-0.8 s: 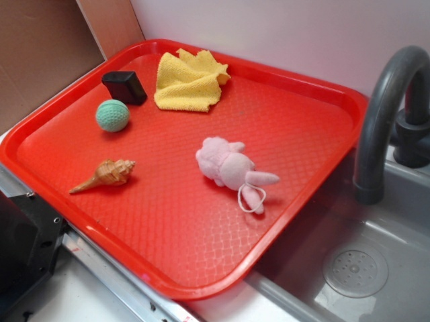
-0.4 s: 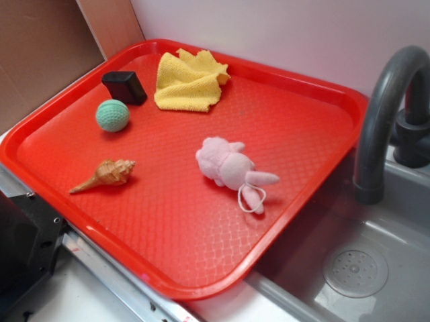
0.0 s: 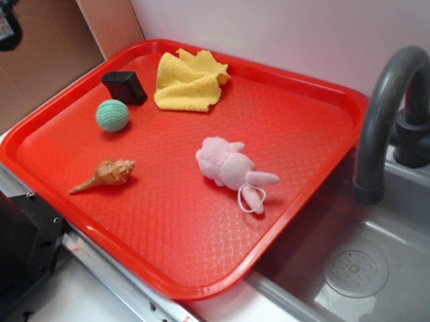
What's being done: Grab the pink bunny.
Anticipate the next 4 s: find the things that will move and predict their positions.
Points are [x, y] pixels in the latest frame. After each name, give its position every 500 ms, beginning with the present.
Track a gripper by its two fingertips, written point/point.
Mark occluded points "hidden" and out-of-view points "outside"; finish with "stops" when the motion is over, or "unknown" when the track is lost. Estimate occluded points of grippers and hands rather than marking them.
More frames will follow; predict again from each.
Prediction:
pink plush bunny: [233, 170] [233, 170] [233, 170] [233, 170] [234, 168] [233, 163] [229, 159] [188, 103] [148, 48]
robot's right gripper: [0, 7]/[12, 30] [135, 24]/[119, 60] [219, 60]/[178, 101] [241, 100]/[203, 138] [261, 137]/[224, 174] [254, 153]/[218, 188] [250, 156]/[222, 183] [210, 82]/[201, 105] [112, 18]/[124, 35]

